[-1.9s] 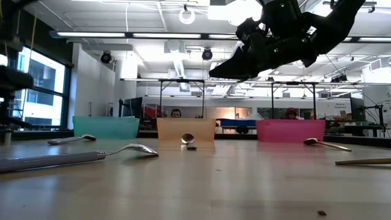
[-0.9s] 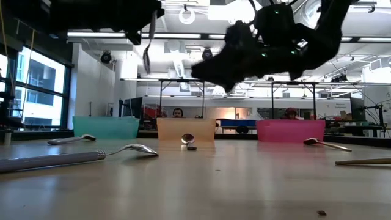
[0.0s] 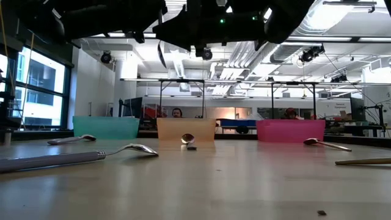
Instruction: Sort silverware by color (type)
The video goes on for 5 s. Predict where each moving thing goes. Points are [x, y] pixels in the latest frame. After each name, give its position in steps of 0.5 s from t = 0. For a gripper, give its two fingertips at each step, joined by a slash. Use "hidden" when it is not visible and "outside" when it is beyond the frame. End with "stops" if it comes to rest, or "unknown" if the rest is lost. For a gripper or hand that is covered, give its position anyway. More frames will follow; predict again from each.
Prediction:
gray-handled knife: [161, 37] [158, 37] [209, 50] [276, 107] [291, 119] hidden hidden hidden hidden hidden hidden
gold fork: [370, 162] [370, 162] [370, 162] [370, 162] [370, 162] [370, 162] [370, 162] [370, 162] [370, 162] [370, 162] [362, 145]
robot's left gripper: [167, 9]/[166, 6] [168, 10]/[165, 1] [170, 32]/[167, 22] [168, 43]/[164, 33] [168, 44]/[164, 34] [167, 50]/[163, 42] [166, 53]/[161, 46] [165, 56]/[161, 49] stops
robot's right gripper: [154, 29]/[157, 34] [154, 32]/[154, 33] [213, 61]/[213, 61] [279, 111]/[279, 111] [293, 126]/[293, 125] [282, 108]/[282, 106] [277, 93]/[277, 93] [330, 100]/[327, 103] outside/[381, 130] outside outside

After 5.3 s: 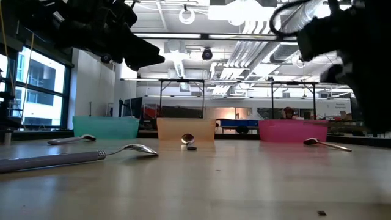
gold fork: [354, 128] [239, 78] [208, 89] [189, 105] [188, 119] hidden hidden hidden hidden hidden hidden
gray-handled spoon: [71, 140] [71, 140] [71, 140] [71, 140] [71, 140] [71, 140] [71, 140] [71, 140] [71, 140] [72, 140] [84, 134]
robot's left gripper: [165, 59]/[160, 52] [165, 60]/[162, 53] [160, 70]/[160, 68] [147, 72]/[147, 71] [147, 74]/[146, 73] [146, 75]/[146, 74] [146, 76]/[145, 75] [146, 87]/[147, 85] [100, 118]/[105, 118] [76, 133]/[85, 134] [91, 140]/[92, 140]
robot's right gripper: [380, 131]/[379, 131] [232, 76]/[232, 76] [193, 78]/[193, 78] [186, 110]/[186, 110] [188, 122]/[188, 122] [182, 104]/[182, 104] [172, 97]/[172, 97] [222, 82]/[222, 82] [235, 84]/[235, 84] stops

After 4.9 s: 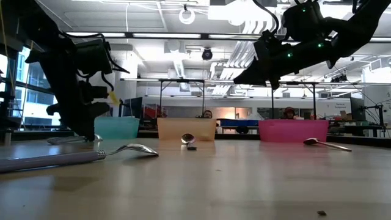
gray-handled spoon: [73, 139] [128, 112] [164, 51] [177, 33] [180, 31] [201, 40] [256, 82] [281, 102] [287, 106] [289, 108] [292, 124]
robot's left gripper: [87, 141]/[91, 142] [143, 104]/[143, 104] [173, 39]/[173, 39] [185, 18]/[185, 18] [185, 16]/[185, 16] [186, 29]/[186, 25] [186, 45]/[186, 40] stops
robot's right gripper: [234, 81]/[234, 81] [231, 79]/[232, 79] [221, 29]/[220, 39] [176, 27]/[179, 40] [164, 40]/[164, 41] [189, 55]/[189, 55] [272, 99]/[272, 99] [292, 111]/[292, 111] [297, 115]/[297, 115] [299, 117]/[299, 117] [299, 128]/[299, 127]

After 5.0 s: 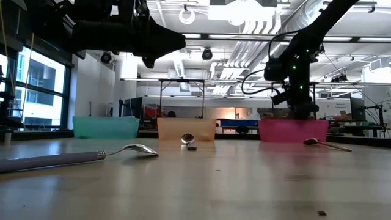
robot's left gripper: [186, 44]/[185, 39] [186, 45]/[185, 40] [185, 47]/[185, 42] [179, 65]/[178, 61] [169, 73]/[167, 69] [162, 87]/[161, 84] stops
robot's right gripper: [299, 128]/[299, 127] [302, 128]/[301, 127] [285, 101]/[285, 101] [250, 76]/[250, 76] [236, 63]/[236, 63] [252, 64]/[252, 64] [301, 77]/[298, 81] outside outside outside outside

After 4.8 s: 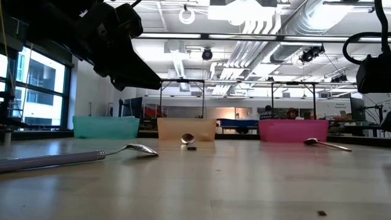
iridescent spoon: [189, 142] [189, 142] [189, 142] [189, 142] [189, 142] [190, 142] [175, 139] [133, 105] [108, 97] [103, 108] [104, 113]
robot's left gripper: [160, 86]/[160, 82] [160, 86]/[160, 82] [164, 88]/[164, 84] [172, 127]/[178, 123] [179, 135]/[188, 133] [189, 143]/[195, 140] [195, 133]/[195, 133] [159, 92]/[159, 92] [128, 87]/[128, 87] [126, 108]/[126, 108] [130, 109]/[130, 110]
robot's right gripper: outside outside outside/[388, 133] [318, 108]/[315, 114] [285, 78]/[282, 84] [277, 70]/[274, 76] stops

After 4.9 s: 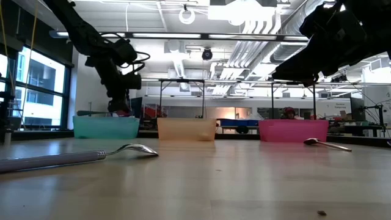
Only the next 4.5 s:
gold spoon: [326, 144] [326, 144] [326, 144] [326, 144] [325, 144] [293, 124] [232, 99] [198, 111] hidden hidden
robot's left gripper: [129, 110]/[129, 110] [132, 107]/[133, 108] [144, 92]/[144, 92] [142, 80]/[142, 80] [139, 78]/[139, 78] [129, 83]/[129, 83] [124, 81]/[124, 81] [124, 81]/[124, 81] [124, 81]/[124, 81] [122, 86]/[122, 86]
robot's right gripper: [276, 70]/[274, 75] [276, 70]/[274, 76] [291, 105]/[294, 107] [324, 133]/[332, 134] [313, 146]/[321, 146] [271, 132]/[272, 132] [204, 85]/[204, 85] [179, 105]/[179, 105] [177, 120]/[177, 120] [179, 99]/[180, 99]

